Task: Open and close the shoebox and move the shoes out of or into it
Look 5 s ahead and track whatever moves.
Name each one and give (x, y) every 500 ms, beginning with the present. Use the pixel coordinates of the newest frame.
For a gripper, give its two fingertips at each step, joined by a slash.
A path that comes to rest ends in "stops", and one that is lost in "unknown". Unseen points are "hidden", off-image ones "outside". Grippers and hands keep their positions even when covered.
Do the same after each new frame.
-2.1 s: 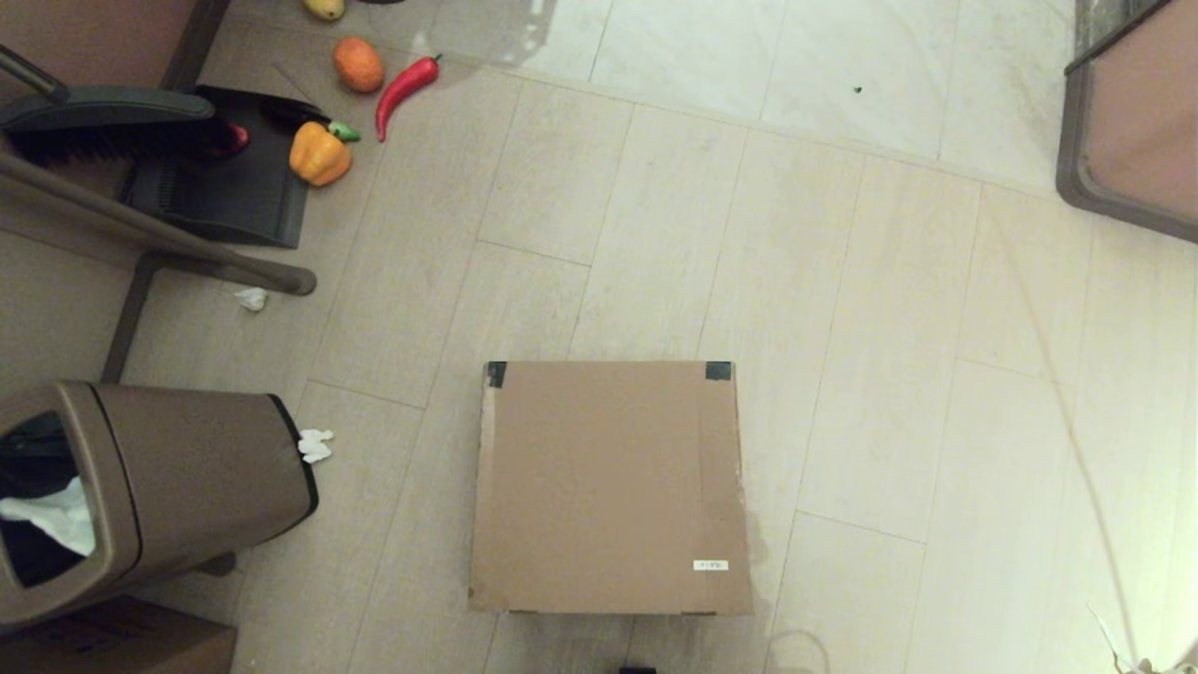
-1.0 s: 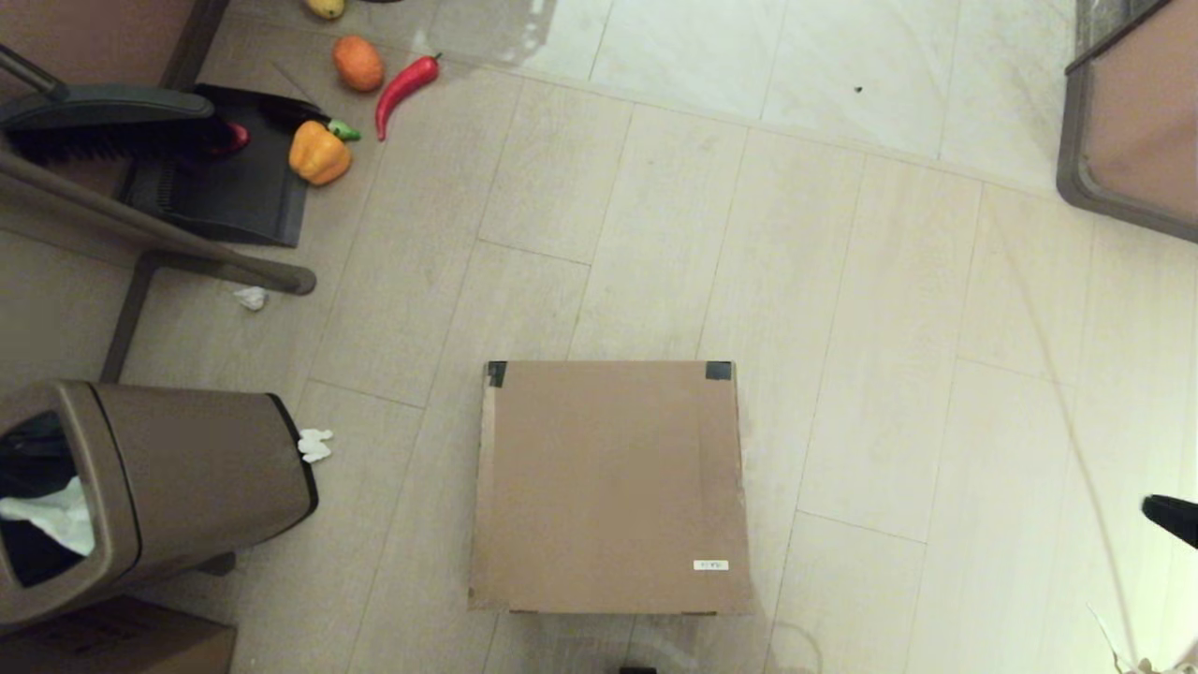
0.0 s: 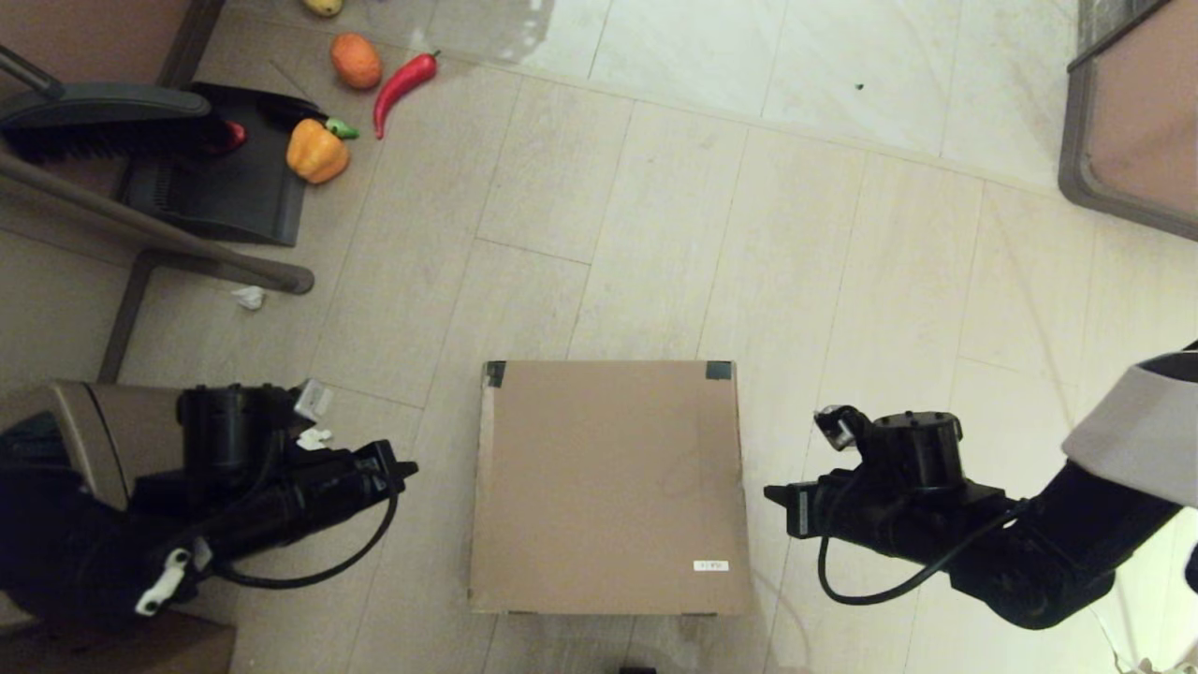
brown cardboard shoebox: (610, 487) (610, 487) (610, 487) (608, 488) (605, 491) (606, 494) (604, 488) (603, 478) (601, 441) (596, 392) (599, 378)
robot's left gripper: (404, 478)/(406, 477) (439, 484)/(441, 484) (463, 506)/(465, 505) (471, 518)/(473, 517) (465, 513)/(467, 513) (446, 499)/(448, 498) (420, 437)/(423, 436) (339, 411)/(341, 409) (313, 435)/(315, 434) (259, 456)/(261, 454) (251, 476)/(255, 475)
robot's right gripper: (768, 487)/(770, 487) (745, 499)/(747, 498) (739, 506)/(741, 506) (729, 519)/(731, 519) (726, 516)/(728, 517) (742, 518)/(743, 519) (754, 526)/(755, 528) (759, 506)/(760, 508) (754, 415)/(754, 417) (761, 338)/(762, 340) (719, 484)/(722, 484)

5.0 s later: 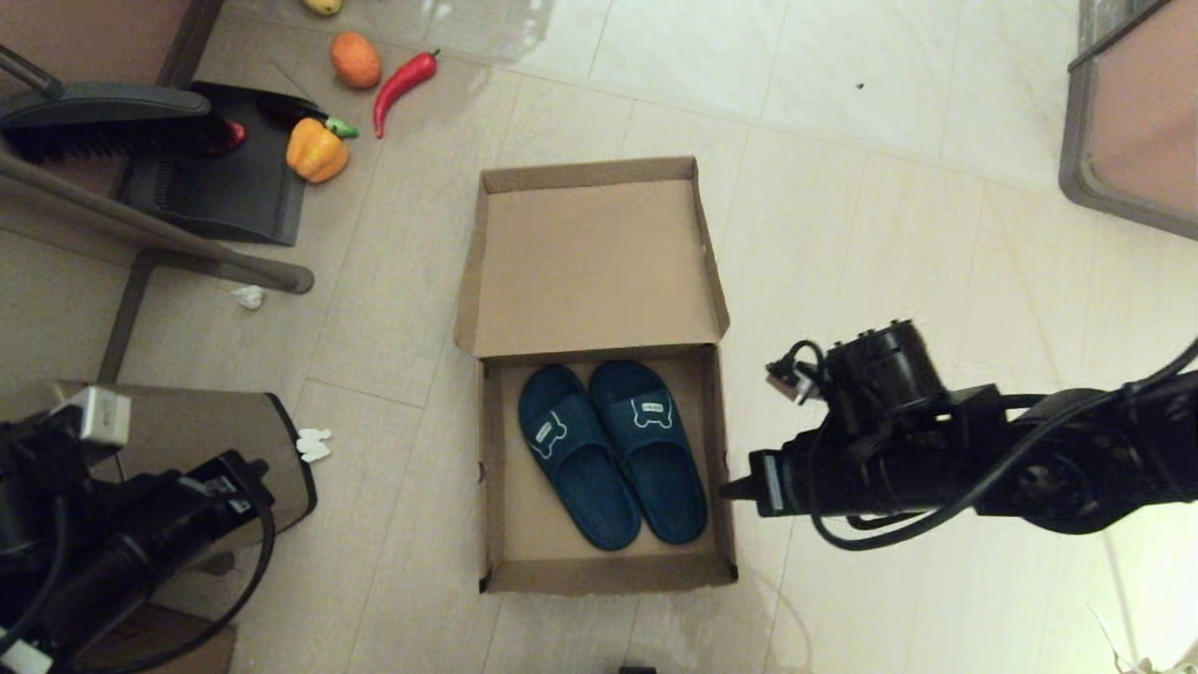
dark blue slipper: (577, 457) (577, 457) (577, 457) (577, 457) (576, 456) (575, 455) (573, 458) (560, 467) (637, 457) (794, 429) (829, 446)
dark blue slipper: (650, 449) (650, 449) (650, 449) (650, 449) (649, 448) (646, 446) (642, 449) (641, 463) (731, 465) (903, 455) (929, 472)
robot's left gripper: (251, 476)/(255, 475) (241, 486)/(244, 484) (235, 493)/(238, 492) (229, 494)/(233, 493) (224, 494)/(227, 493) (223, 492)/(226, 491) (220, 493)/(224, 491) (222, 498)/(225, 497) (232, 512)/(236, 510) (251, 509)/(254, 507) (259, 507)/(263, 506)
robot's right gripper: (719, 484)/(722, 484) (625, 495)/(627, 495) (600, 488)/(644, 478) (586, 460)/(644, 448) (587, 447)/(649, 434) (594, 448)/(639, 438) (611, 445)/(620, 443) (599, 462)/(609, 459) (620, 444)/(634, 442) (841, 390)/(855, 392) (871, 440)/(883, 442)

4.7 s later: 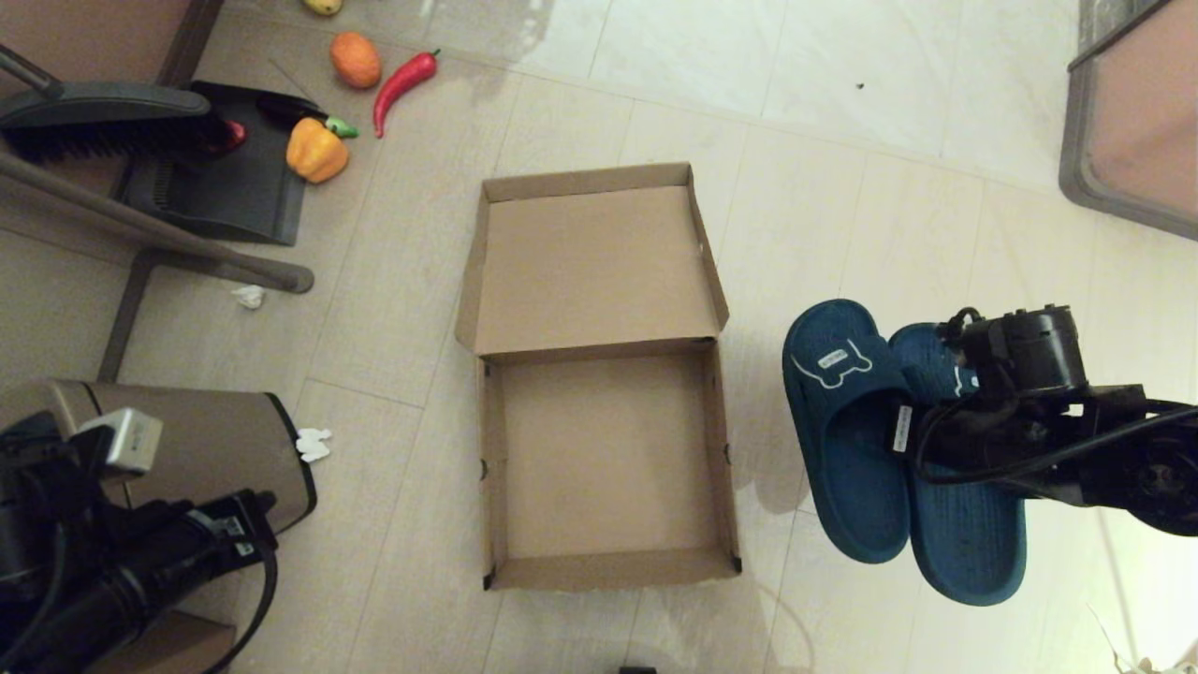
dark blue slipper: (848, 431) (814, 452) (790, 447) (790, 447) (790, 447) (791, 449) (800, 463) (818, 451) (767, 369) (692, 410) (616, 452)
dark blue slipper: (958, 462) (904, 474) (861, 459) (861, 459) (861, 459) (862, 460) (880, 479) (907, 470) (865, 389) (786, 425) (708, 461)
robot's left gripper: (258, 506)/(262, 506) (259, 506)/(263, 506) (263, 502)/(266, 501) (267, 494)/(270, 493) (264, 488)/(267, 487) (263, 492)/(267, 491) (260, 496)/(264, 495) (251, 519)/(254, 518) (258, 525)/(261, 524) stops
robot's right gripper: (891, 420)/(904, 423) (848, 445)/(859, 447) (822, 459)/(866, 462) (817, 460)/(880, 465) (799, 444)/(860, 450) (814, 443)/(842, 446) (836, 466)/(844, 467) (865, 454)/(873, 455) (811, 372)/(820, 373) (673, 390)/(683, 391) (615, 463)/(625, 462)

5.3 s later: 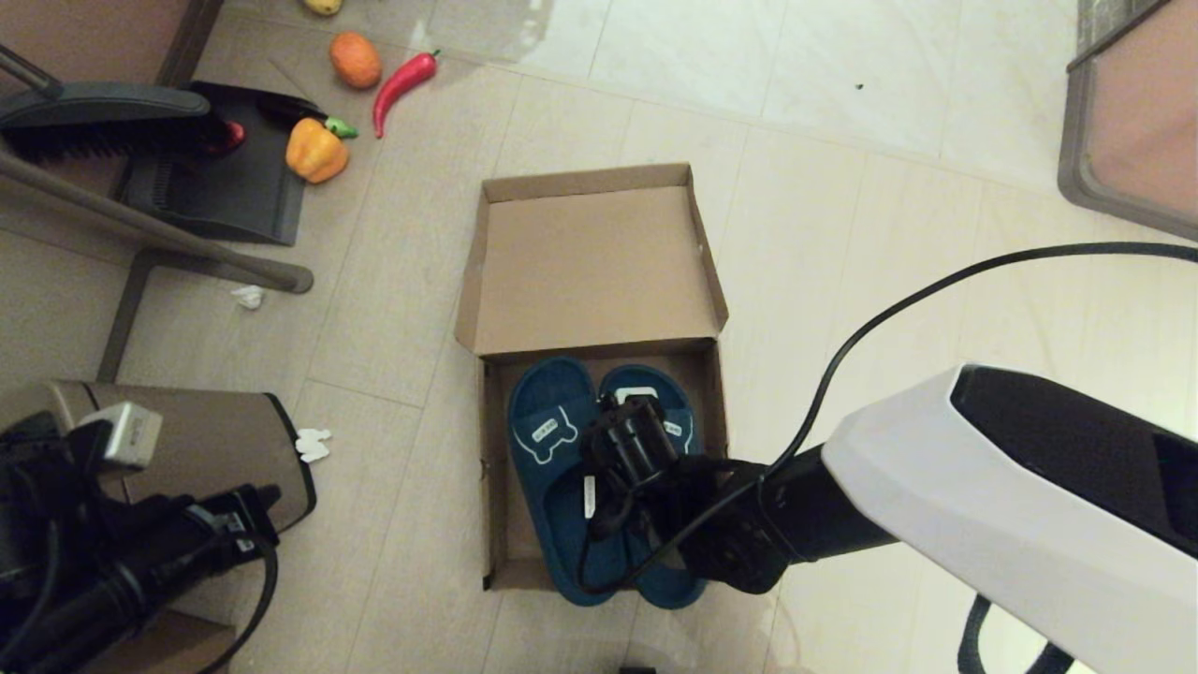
dark blue slipper: (565, 479) (570, 473) (586, 455) stops
robot's left gripper: (263, 501)/(266, 500) (260, 478)/(263, 477) (259, 478)/(263, 477) (260, 487)/(264, 486) (265, 479)/(269, 478) (285, 402)/(287, 401) (325, 373)/(327, 371) (381, 339)/(383, 337) (423, 306)/(424, 305) (452, 318)/(453, 317) (465, 343)/(467, 342)
robot's right gripper: (605, 471)/(614, 470) (600, 462)/(615, 461) (588, 446)/(639, 446) (590, 459)/(657, 458) (546, 530)/(630, 516) (586, 557)/(611, 552) (657, 514)/(660, 513) (782, 414)/(784, 416) (796, 319)/(797, 321) (742, 310)/(743, 312) (709, 316)/(709, 318)

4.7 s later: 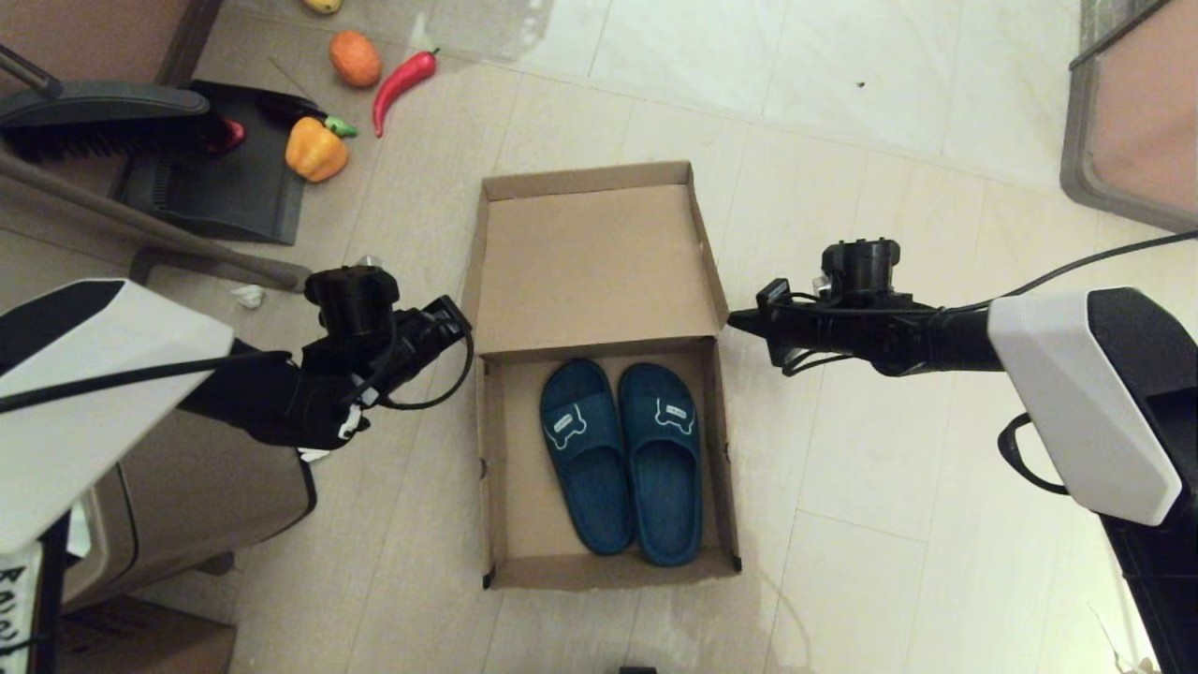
brown cardboard shoebox: (599, 378) (599, 378) (606, 400) (616, 435) (612, 440) stops
dark blue slipper: (586, 455) (586, 455) (594, 476) (601, 508) stops
dark blue slipper: (661, 464) (661, 464) (669, 484) (677, 517) (673, 524) (668, 531) (665, 535) (665, 535) (666, 532) (670, 530) (668, 513)
robot's left gripper: (457, 323)/(459, 322) (470, 358)/(472, 357) (483, 405)/(485, 404) (478, 441)/(480, 440) (471, 444)/(473, 443) (450, 400)/(452, 399) (438, 329)/(440, 328) (456, 357)/(457, 357) (472, 356)/(474, 356) (476, 338)/(478, 337) (472, 322)/(474, 322)
robot's right gripper: (730, 312)/(731, 313) (702, 322)/(703, 324) (701, 342)/(702, 344) (715, 385)/(716, 387) (735, 392)/(736, 394) (736, 363)/(737, 365) (731, 345)/(732, 347) (717, 327)/(718, 329) (709, 320)/(709, 322) (708, 308)/(708, 310) (718, 295)/(718, 297)

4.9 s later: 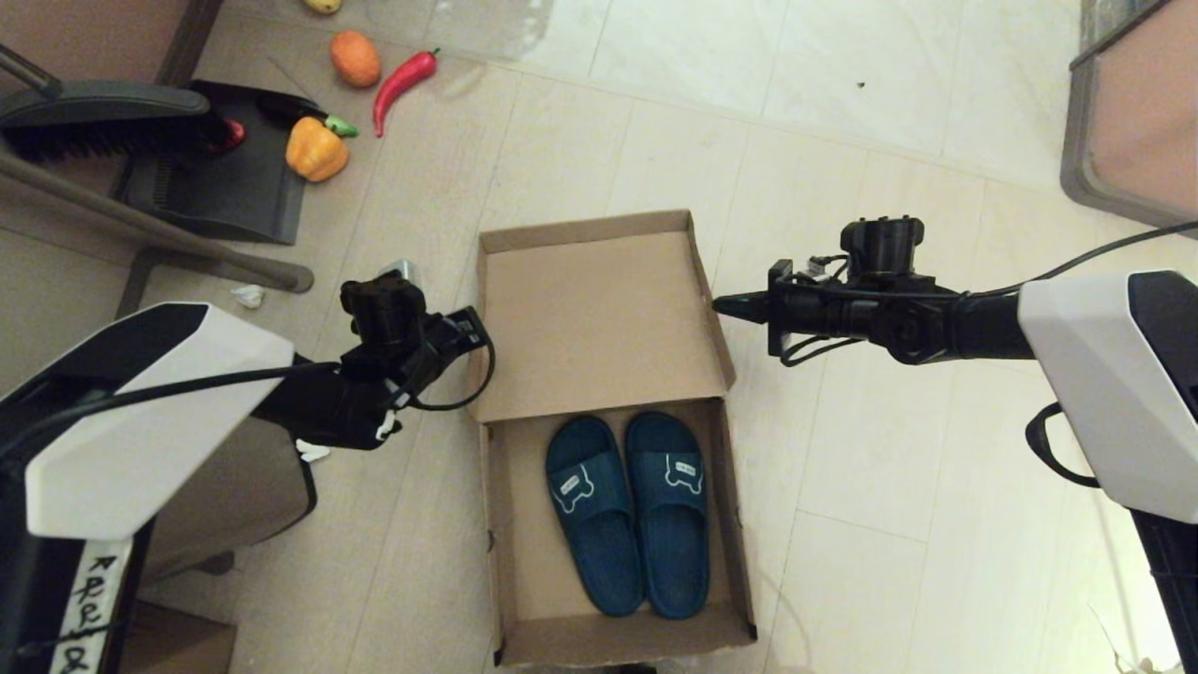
brown cardboard shoebox: (606, 440) (606, 440) (615, 442) (630, 437) (661, 405) (664, 379) (673, 358) (683, 342) (689, 339) (692, 340) (695, 347)
dark blue slipper: (593, 513) (593, 513) (600, 517) (616, 516) (650, 496) (646, 487) (640, 476) stops
dark blue slipper: (668, 513) (668, 513) (676, 516) (693, 514) (727, 494) (723, 487) (718, 481) stops
robot's left gripper: (472, 324)/(474, 323) (456, 297)/(458, 296) (482, 314)/(483, 313) (505, 313)/(507, 312) (517, 292)/(518, 291) (522, 257)/(524, 256) (540, 223)/(542, 222) (542, 196)/(544, 195) (535, 166)/(537, 165) (508, 131)/(511, 129) (407, 31)/(410, 28)
robot's right gripper: (717, 296)/(717, 298) (723, 307)/(724, 309) (697, 329)/(697, 331) (698, 320)/(699, 322) (733, 287)/(733, 289) (741, 282)/(741, 284) (752, 272)/(752, 275) (779, 254)/(779, 256) (808, 223)/(808, 226) (821, 194)/(820, 197) (833, 177)/(832, 181)

